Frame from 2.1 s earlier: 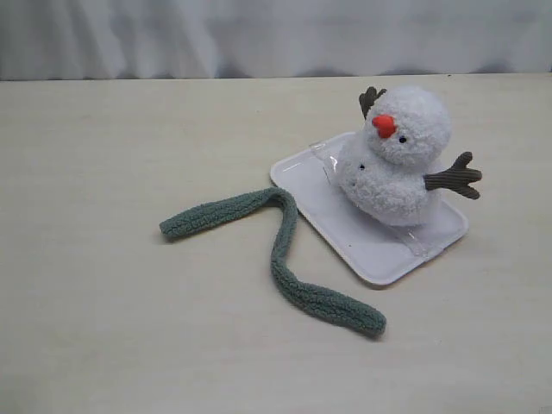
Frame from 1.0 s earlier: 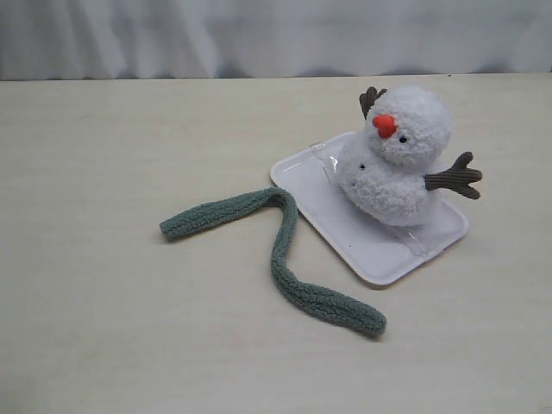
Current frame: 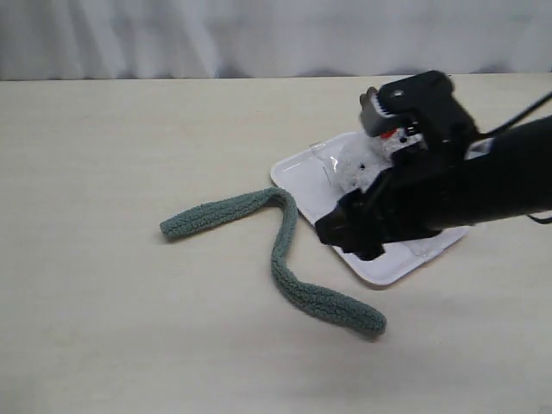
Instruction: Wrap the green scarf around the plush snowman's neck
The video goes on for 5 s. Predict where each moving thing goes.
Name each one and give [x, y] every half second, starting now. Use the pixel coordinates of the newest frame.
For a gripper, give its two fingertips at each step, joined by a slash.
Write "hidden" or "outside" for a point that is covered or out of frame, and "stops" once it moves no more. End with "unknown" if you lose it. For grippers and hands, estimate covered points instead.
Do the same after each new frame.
green scarf: [279, 255] [279, 255] [279, 255] [270, 231] [285, 193] [359, 127] [377, 111] [389, 108] [391, 111] [399, 128] [405, 134]
robot's right gripper: [312, 236]/[364, 206] [251, 260]/[299, 236] [257, 270]/[299, 250] [281, 270]/[285, 268] [280, 152]/[283, 148] [340, 42]/[345, 37] [375, 46]/[379, 42] [378, 6]/[382, 3] [411, 51]/[415, 49] [443, 80]/[450, 75] [426, 111]/[460, 89]

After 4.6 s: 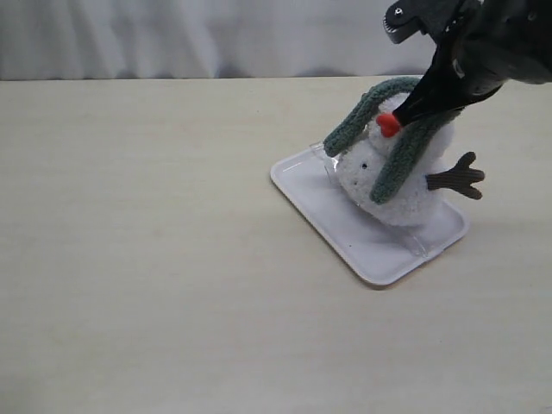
green scarf: [401, 131] [406, 135] [411, 138] [411, 142] [414, 141] [414, 141] [416, 141] [414, 144] [406, 147] stops
robot's right gripper: [443, 92]/[459, 81] [425, 111]/[459, 90] [438, 98]/[476, 78] [426, 116]/[479, 91] [445, 135]/[500, 109] [452, 120]/[501, 99] [463, 80]/[484, 72] [453, 75]/[470, 68] [436, 90]/[440, 88] [420, 89]/[450, 77] [439, 82]/[476, 68]

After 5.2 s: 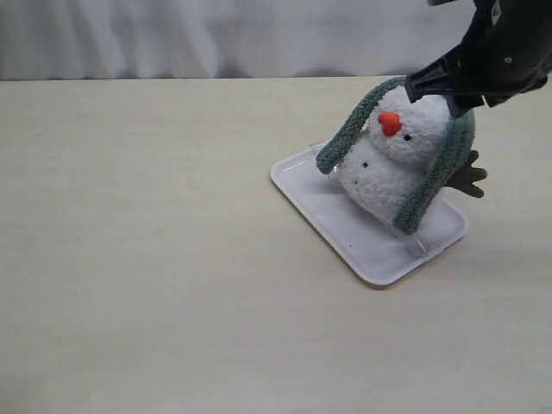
green scarf: [405, 146] [405, 146] [404, 151] [403, 155] [402, 154] [402, 154] [402, 155] [401, 158] [395, 158] [392, 159] [397, 159]
robot's right gripper: [449, 112]/[486, 102] [430, 143]/[465, 142] [429, 158]/[462, 157] [425, 177]/[429, 177] [436, 186]/[478, 178] [400, 214]/[436, 213] [410, 218]/[415, 218] [408, 224]/[412, 224] [375, 216]/[378, 216] [366, 221]/[382, 223] [319, 278]/[353, 281]

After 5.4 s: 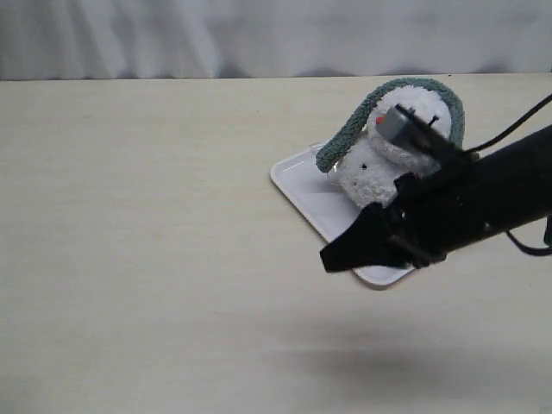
green scarf: [402, 160] [402, 161] [403, 163] [403, 165] [402, 166] [402, 168] [402, 169] [403, 170] stops
white plush snowman: [402, 158] [403, 158] [403, 158] [404, 159] [404, 159] [404, 159] [404, 163] [404, 168] [398, 174] stops
robot's left gripper: outside outside outside outside outside outside outside outside outside outside [232, 113]/[232, 113]
robot's right gripper: [314, 260]/[333, 256] [464, 82]/[488, 76] [435, 86]/[465, 76] [441, 108]/[445, 106] [449, 121]/[452, 119] [409, 85]/[412, 83] [410, 105]/[413, 104] [408, 124]/[411, 123] [395, 140]/[398, 139] stops

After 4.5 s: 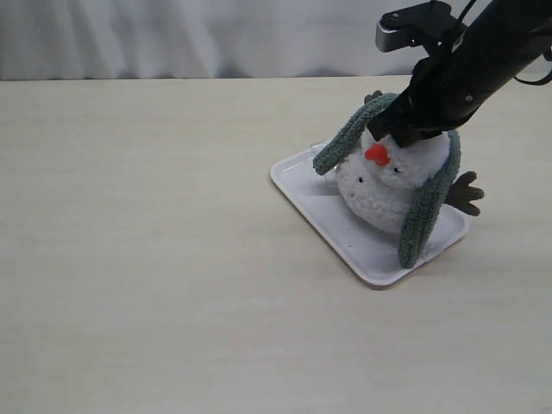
green scarf: [399, 173] [399, 173] [395, 173] [391, 174] [386, 175] [386, 179] [385, 179] [381, 178] [379, 179] [380, 183] [382, 191]
white plush snowman: [398, 175] [398, 175] [394, 177] [391, 178] [388, 179] [388, 180] [388, 180] [385, 175] stops
robot's left gripper: outside [232, 113]/[232, 113] [299, 111]/[310, 153] [327, 126]/[340, 162] [323, 133]/[338, 166] [322, 166]/[322, 167] [319, 179]/[319, 179] stops
robot's right gripper: [395, 143]/[398, 142] [396, 142]/[398, 141] [399, 141]/[401, 140] [397, 138]/[400, 136] [365, 166]/[368, 165] [365, 170]/[367, 168] [365, 171]/[367, 169] [358, 163]/[361, 161] [363, 105]/[382, 95] [395, 127]/[399, 125] [412, 147]/[416, 145]

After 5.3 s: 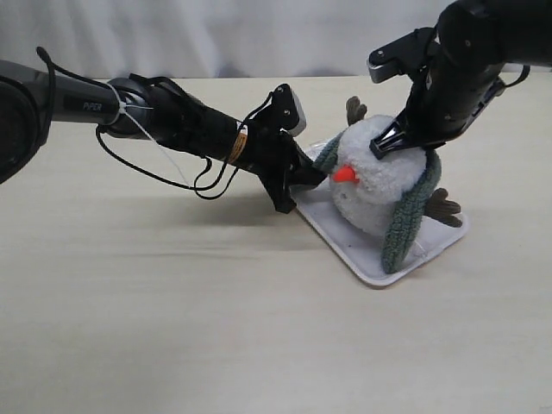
green scarf: [383, 191] [383, 186] [386, 188] [390, 189] [392, 188] [395, 186] [400, 180] [399, 180] [396, 179] [391, 178] [378, 173]
white plush snowman: [386, 177] [386, 172] [395, 171] [401, 169] [402, 168] [403, 166] [408, 159] [408, 159] [409, 158] [406, 157] [393, 153]
robot's left gripper: [321, 179]/[321, 179] [326, 182]/[326, 183] [329, 186]/[329, 186] [332, 193]/[332, 194] [331, 196]/[332, 197] [329, 166]/[338, 197] [376, 175]/[376, 207] [409, 205]/[416, 236] [422, 228]/[446, 270] [420, 220]/[421, 221] [365, 217]/[365, 218]
robot's right gripper: [419, 147]/[423, 145] [393, 77]/[398, 76] [378, 121]/[382, 119] [391, 117]/[395, 115] [391, 117]/[395, 115] [398, 95]/[403, 93] [388, 93]/[419, 82] [388, 96]/[419, 85] [390, 100]/[420, 90] stops

